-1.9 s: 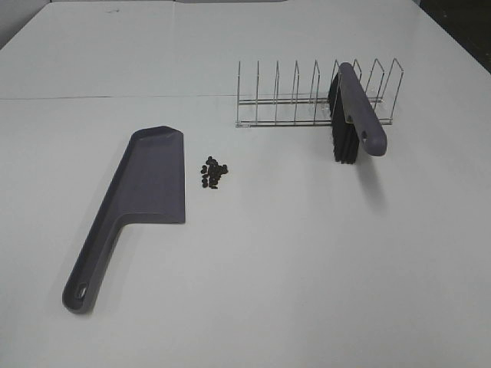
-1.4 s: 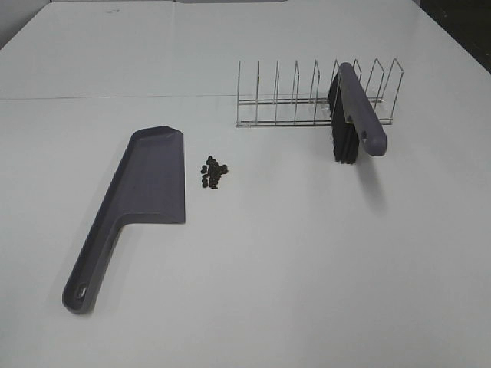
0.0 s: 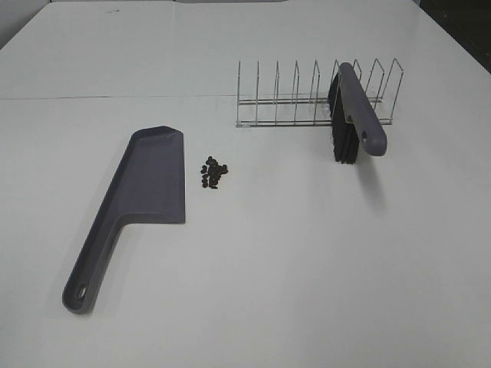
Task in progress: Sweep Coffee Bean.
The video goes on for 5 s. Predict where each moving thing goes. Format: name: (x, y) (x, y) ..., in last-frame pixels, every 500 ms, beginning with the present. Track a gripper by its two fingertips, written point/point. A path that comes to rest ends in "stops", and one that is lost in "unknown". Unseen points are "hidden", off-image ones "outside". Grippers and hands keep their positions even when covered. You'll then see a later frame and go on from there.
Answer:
left gripper: outside outside outside outside outside outside outside outside (28, 171)/(88, 162) (35, 218)/(100, 207) (62, 240)/(129, 236)

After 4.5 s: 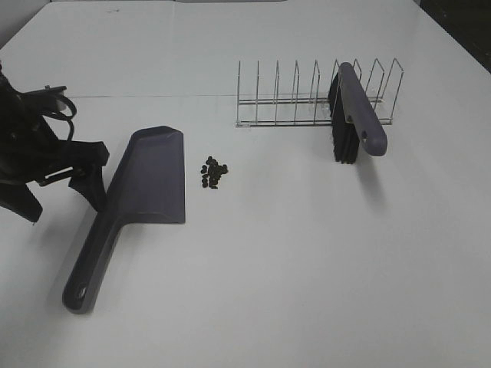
purple dustpan: (134, 204) (134, 204) (134, 204) (134, 203) (131, 199) (126, 183) (122, 189) (123, 189) (123, 187) stops
left gripper: (36, 222)/(101, 211) (64, 241)/(131, 238) (78, 243)/(125, 242) (90, 243)/(117, 244) (89, 240)/(117, 241) (82, 225)/(111, 226) (77, 229)/(106, 230) (77, 229)/(106, 231) (77, 228)/(107, 229) stops

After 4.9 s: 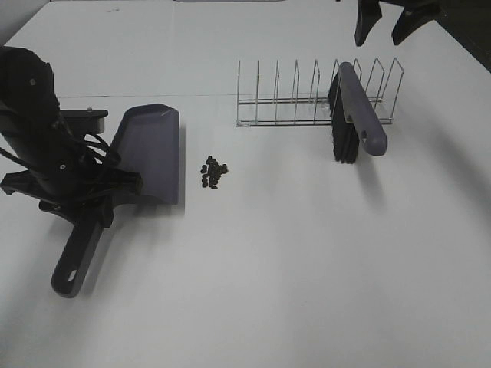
purple dustpan: (124, 185) (124, 185) (124, 185) (125, 185) (125, 185) (125, 185) (123, 191) (125, 214) (131, 219) stops
purple brush with black bristles: (355, 114) (355, 114) (354, 114) (355, 113) (364, 91) (375, 39) (365, 65) (362, 100) (344, 126) (335, 136) (336, 135)
left gripper: (79, 225)/(108, 227) (79, 225)/(108, 227) (79, 225)/(108, 227) (79, 225)/(108, 227) (79, 225)/(108, 227) (79, 225)/(108, 227) (75, 230)/(105, 232) (77, 253)/(107, 256) (83, 260)/(114, 263) stops
right gripper: (358, 45)/(396, 44) (341, 85)/(379, 83) (335, 113)/(368, 112) (345, 118)/(369, 115) (352, 95)/(376, 90) (360, 43)/(386, 35) (347, 72)/(379, 63) (341, 109)/(375, 99) (325, 136)/(355, 127) (317, 146)/(345, 137) (318, 143)/(347, 135)

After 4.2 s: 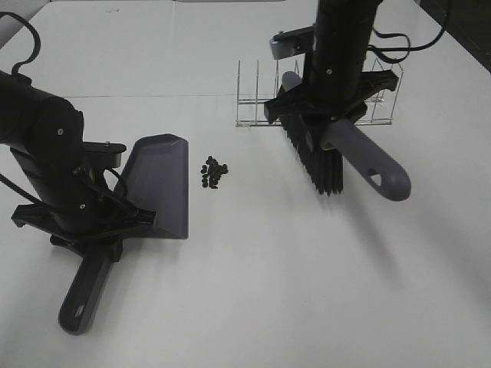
purple brush with black bristles: (335, 136) (336, 136) (337, 135) (338, 135) (339, 134) (340, 133) (341, 133) (342, 132) stops
pile of coffee beans: (213, 172) (210, 173) (206, 174) (202, 175) (198, 176) (194, 177) (191, 178) (187, 179) (183, 180) (179, 180) (176, 181)
right gripper: (316, 147)/(344, 139) (318, 145)/(346, 137) (319, 142)/(348, 134) (321, 139)/(350, 132) (322, 137)/(353, 130) (324, 134)/(355, 128) (325, 132)/(357, 126) (326, 129)/(359, 123) (328, 127)/(362, 121) (329, 124)/(364, 119) (331, 121)/(366, 117)

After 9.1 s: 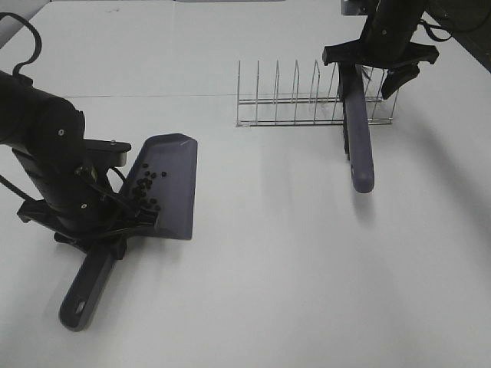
purple brush with black bristles: (355, 125) (351, 127) (348, 130) (344, 132) (340, 134) (336, 137) (333, 139) (332, 141) (367, 137) (385, 101) (402, 123)
right gripper: (343, 100)/(384, 99) (339, 106)/(378, 104) (334, 111)/(372, 108) (330, 116)/(366, 113) (326, 121)/(360, 118) (321, 126)/(353, 123) (317, 132)/(347, 127) (315, 136)/(343, 131) (347, 119)/(368, 113) (364, 87)/(389, 80) (381, 112)/(405, 103)

